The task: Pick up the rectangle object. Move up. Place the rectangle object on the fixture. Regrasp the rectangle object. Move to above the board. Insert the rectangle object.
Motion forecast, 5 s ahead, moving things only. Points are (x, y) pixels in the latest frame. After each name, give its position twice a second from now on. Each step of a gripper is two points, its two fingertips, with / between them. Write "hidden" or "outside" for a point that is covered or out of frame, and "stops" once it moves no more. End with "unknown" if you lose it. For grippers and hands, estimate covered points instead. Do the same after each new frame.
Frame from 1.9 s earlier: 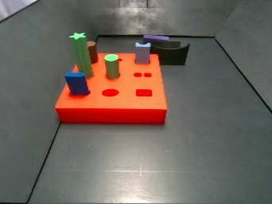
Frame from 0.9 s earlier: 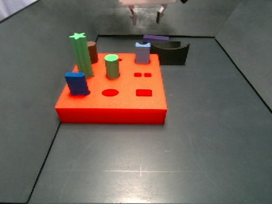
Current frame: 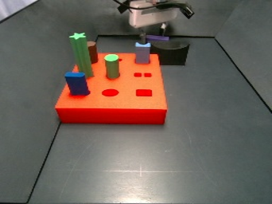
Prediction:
purple rectangular block: (156, 39) (156, 39) (156, 40) (154, 40) (154, 33) (156, 24) (157, 10) hidden hidden (184, 0) (178, 1)
gripper: (161, 38)/(146, 43) (162, 40)/(148, 45) (158, 41)/(152, 44) (156, 42)/(150, 44) (157, 35)/(151, 38) (159, 25)/(152, 28) (160, 11)/(153, 13) outside outside outside (182, 5)/(169, 6)

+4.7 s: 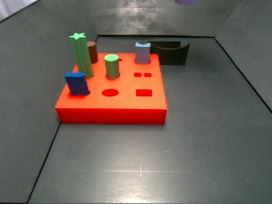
purple rectangular block: (184, 0) (175, 1) (172, 3) (172, 13) (170, 29) (168, 45) (167, 48) stops
gripper: (188, 1)/(175, 2) (181, 5)/(167, 6) (181, 5)/(167, 6) (178, 22)/(165, 22) (176, 44)/(164, 43) (182, 51)/(157, 50) (187, 35)/(160, 34) (191, 17)/(162, 16) (196, 2)/outside (195, 3)/outside (193, 2)/outside

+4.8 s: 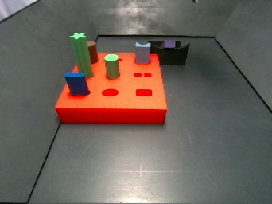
purple rectangular block: (167, 48) (167, 48) (167, 48) (167, 48) (167, 48) (167, 48) (167, 48) (169, 45) (172, 26) (173, 5) hidden
gripper: (194, 2)/outside (192, 0)/outside outside outside (187, 2)/(158, 1) (182, 24)/(155, 23) (179, 41)/(154, 42) (173, 47)/(162, 47) (176, 27)/(165, 28) (180, 5)/(168, 6) outside

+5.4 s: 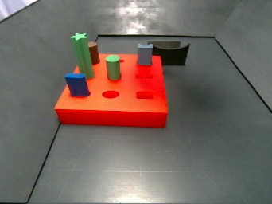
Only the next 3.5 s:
purple rectangular block: hidden hidden hidden (146, 10) (149, 37) (149, 58) (149, 73) (149, 84)
gripper: outside outside outside outside (167, 36)/(145, 34) (156, 67)/(137, 66) (159, 72)/(141, 71) (159, 84)/(142, 84)

